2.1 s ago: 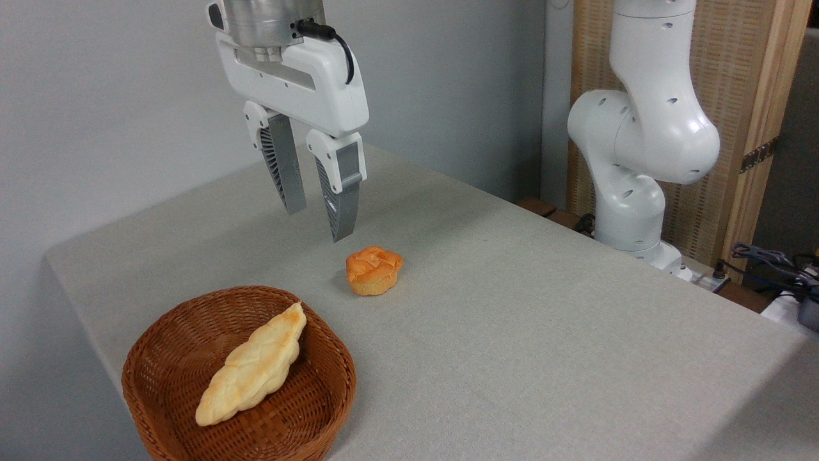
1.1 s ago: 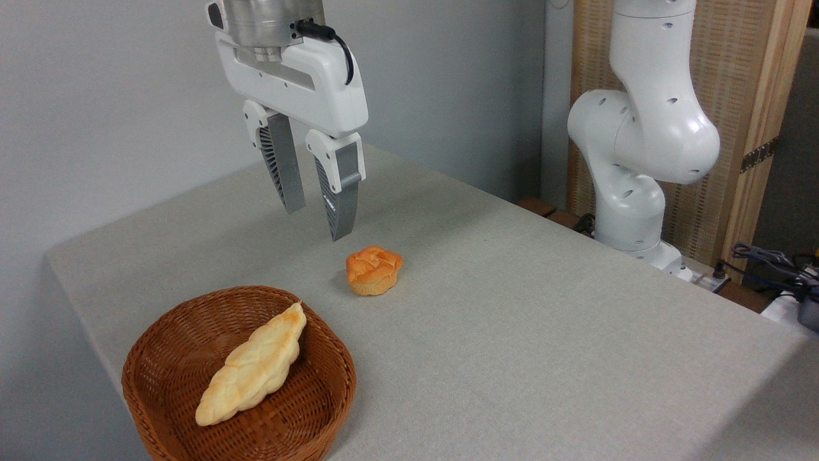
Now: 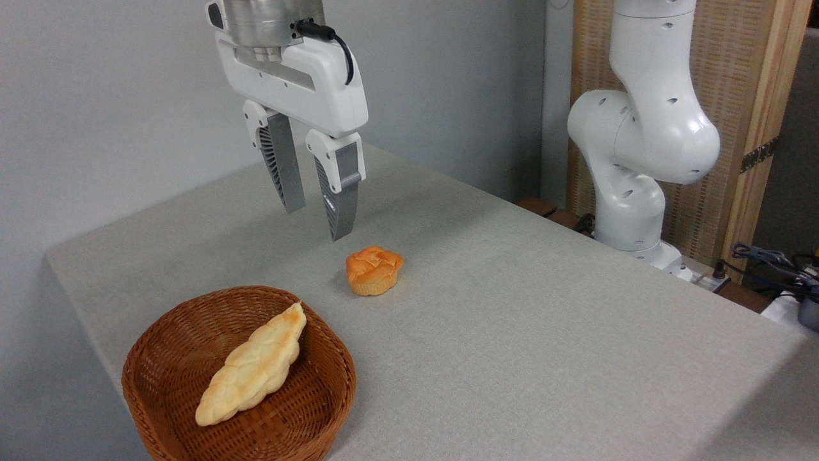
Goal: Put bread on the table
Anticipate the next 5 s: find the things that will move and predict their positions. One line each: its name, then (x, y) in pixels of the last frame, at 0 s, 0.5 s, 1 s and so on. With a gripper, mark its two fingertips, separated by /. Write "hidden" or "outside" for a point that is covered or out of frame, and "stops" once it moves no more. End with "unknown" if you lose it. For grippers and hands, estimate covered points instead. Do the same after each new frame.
white gripper with grey fingers: (294, 211)/(340, 238) (287, 219)/(330, 248) (254, 267)/(300, 298) (241, 305)/(294, 333) (248, 330)/(307, 353) (233, 344)/(293, 366) (219, 358)/(279, 380) (218, 362)/(274, 383) (221, 363)/(271, 382) stops

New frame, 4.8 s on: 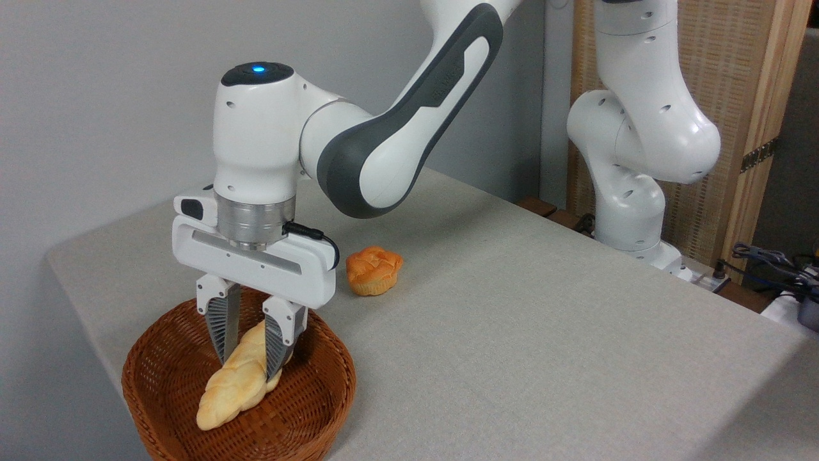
long braided bread: (247, 371) (247, 371) (246, 327) (310, 249) (363, 208) (411, 230) (462, 308) (500, 358) (506, 366) stops
white gripper with grey fingers: (223, 365)/(267, 382) (228, 362)/(265, 378) (227, 311)/(266, 328) (292, 237)/(326, 254) (346, 198)/(377, 216) (372, 189)/(406, 209) (370, 189)/(409, 213) (369, 188)/(411, 215) (361, 192)/(405, 219) (325, 197)/(365, 224) (298, 202)/(337, 229)

